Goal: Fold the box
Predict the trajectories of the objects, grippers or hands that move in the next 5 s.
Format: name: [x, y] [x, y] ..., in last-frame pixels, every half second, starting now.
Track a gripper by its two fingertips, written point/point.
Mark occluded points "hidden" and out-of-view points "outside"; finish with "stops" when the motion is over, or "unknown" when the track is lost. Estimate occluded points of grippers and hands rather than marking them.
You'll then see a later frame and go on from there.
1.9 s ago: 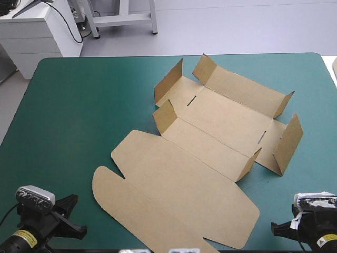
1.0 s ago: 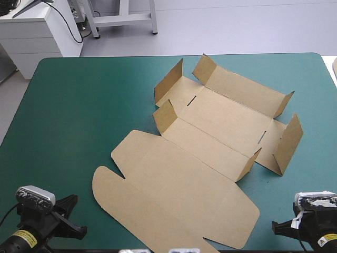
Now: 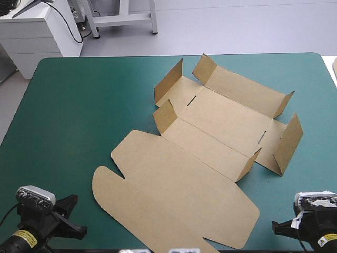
brown cardboard box: [200, 158] [200, 158] [200, 158] [200, 158] [200, 158] [199, 159] [195, 161] [200, 162] [215, 162] [203, 161] [177, 170]
right gripper: [293, 204]/[297, 203] [283, 181]/[287, 180] [272, 163]/[276, 161] [257, 157]/[265, 158] [246, 155]/[257, 160] [241, 162]/[251, 166] [245, 165]/[250, 166] [249, 146]/[251, 146] [248, 124]/[251, 123] [223, 112]/[225, 110] [183, 114]/[185, 112]

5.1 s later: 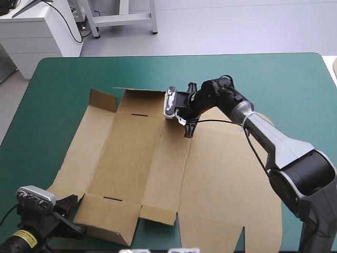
brown cardboard box: [173, 174] [172, 180] stops
left gripper: [74, 195]/[77, 197] [74, 195]/[77, 197] [74, 195]/[77, 197] [74, 195]/[77, 197] [74, 195]/[77, 197] [74, 195]/[77, 197] [70, 191]/[74, 193] [63, 171]/[68, 172] [75, 150]/[79, 152] [45, 147]/[48, 148] [40, 164]/[43, 166]
right gripper: [176, 116]/[177, 114] [170, 127]/[170, 124] [169, 128]/[170, 121] [172, 125]/[175, 110] [197, 114]/[205, 101] [251, 114]/[266, 106] [291, 142]/[310, 139] [292, 156]/[312, 153] [287, 154]/[307, 150] stops

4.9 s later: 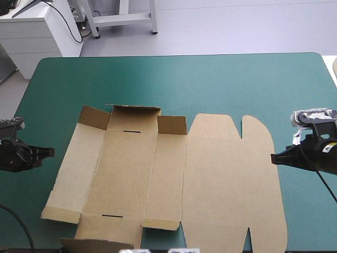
left gripper: [38, 162]/[41, 164] [45, 168]/[47, 171] [51, 174]/[52, 178] [55, 180]/[55, 183] [49, 177]/[49, 181] [58, 173]/[51, 178] [69, 174]/[59, 179] [80, 177]/[68, 181] [89, 178]/[74, 182] [86, 179]/[80, 182] [84, 160]/[82, 161]

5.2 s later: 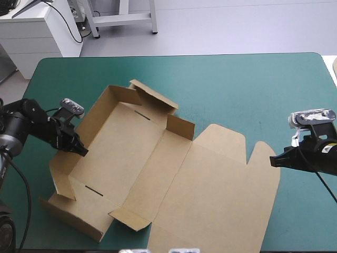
brown cardboard box: [166, 177] [197, 169] [195, 166] [194, 167] [200, 166] [215, 169] [215, 169] [214, 169] stops
left gripper: [84, 151]/[82, 152] [132, 122]/[130, 121] [157, 109]/[156, 106] [170, 111]/[170, 109] [181, 111]/[181, 108] [191, 113]/[191, 111] [192, 115]/[192, 113] stops
right gripper: [285, 155]/[305, 152] [283, 155]/[303, 152] [283, 156]/[303, 152] [283, 154]/[303, 151] [284, 137]/[304, 134] [282, 104]/[301, 101] [277, 78]/[291, 76] [267, 99]/[283, 102] [260, 120]/[277, 123] [257, 133]/[274, 129] [256, 134]/[274, 127]

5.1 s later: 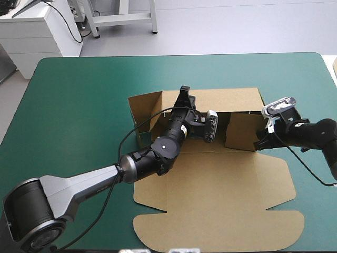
brown cardboard box: [212, 170] [212, 169] [207, 169] [209, 170] [208, 171] [205, 171] [203, 171] [198, 167] [196, 166] [197, 166] [194, 162]
left gripper: [191, 116]/[191, 114] [190, 116]/[190, 113] [189, 116]/[190, 110] [206, 130]/[209, 110] [174, 123]/[183, 105] [114, 104]/[132, 98] [57, 87]/[82, 91] [52, 100]/[77, 104] [50, 108]/[74, 112] [50, 109]/[73, 113] [50, 106]/[74, 110]
right gripper: [256, 134]/[274, 127] [251, 124]/[265, 120] [243, 120]/[250, 118] [242, 118]/[247, 117] [243, 118]/[247, 117] [244, 119]/[249, 118] [245, 119]/[249, 118] [228, 111]/[233, 110] [220, 108]/[224, 108] [221, 114]/[225, 113] [220, 113]/[224, 112]

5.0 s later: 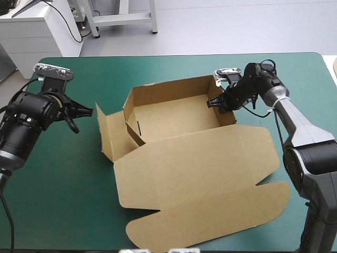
brown cardboard box: [194, 162] [199, 135] [200, 125] [203, 130] [200, 133] [195, 137] [187, 141] [178, 146] [184, 146] [178, 171] [175, 174]
left gripper: [51, 105]/[74, 109] [65, 86]/[83, 87] [110, 73]/[112, 78] [125, 80]/[126, 85] [131, 87]/[131, 92] [135, 93]/[135, 98] [130, 101]/[128, 105] [117, 110]/[110, 112] [126, 103]/[122, 104] [135, 116]/[132, 116] [142, 118]/[138, 117]
right gripper: [220, 112]/[223, 111] [239, 90]/[243, 90] [248, 78]/[252, 78] [240, 78]/[244, 78] [233, 81]/[238, 80] [227, 83]/[232, 82] [216, 88]/[221, 87] [203, 94]/[207, 93] [215, 95]/[219, 94] [218, 125]/[223, 125] [221, 130]/[225, 129]

